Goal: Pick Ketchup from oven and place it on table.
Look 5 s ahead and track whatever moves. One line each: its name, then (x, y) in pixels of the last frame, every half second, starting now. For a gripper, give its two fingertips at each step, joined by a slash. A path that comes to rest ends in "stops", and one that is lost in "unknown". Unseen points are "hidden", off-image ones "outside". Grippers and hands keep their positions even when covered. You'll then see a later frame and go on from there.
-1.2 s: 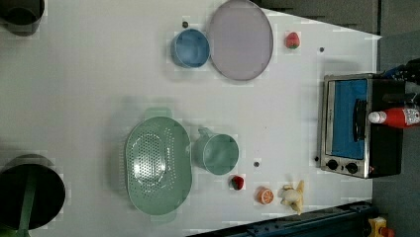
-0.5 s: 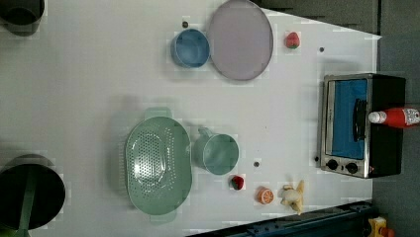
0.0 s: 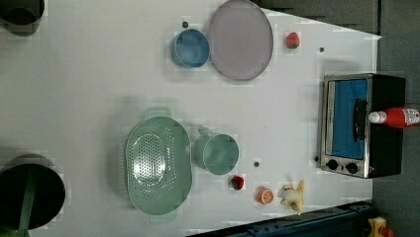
red ketchup bottle: (398, 118) (398, 118) (398, 118) (398, 118) (398, 118) (401, 119) (408, 103) (415, 87) (381, 83) (343, 98) (306, 113)
black robot gripper: outside outside outside (403, 101)/(404, 132) (404, 105)/(404, 131) (405, 109)/(405, 130) outside outside (371, 68)/(396, 92) (335, 84)/(358, 105) (298, 101)/(319, 118)

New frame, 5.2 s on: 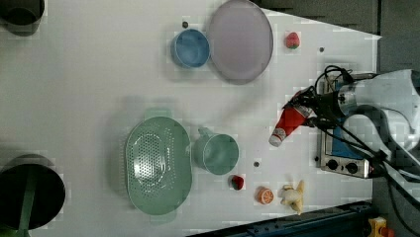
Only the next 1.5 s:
red ketchup bottle: (291, 118) (269, 133) (264, 128) (262, 124)
black robot gripper: (284, 107)/(304, 124) (265, 118)/(283, 138) (312, 95)/(327, 122) (344, 80)/(357, 111)

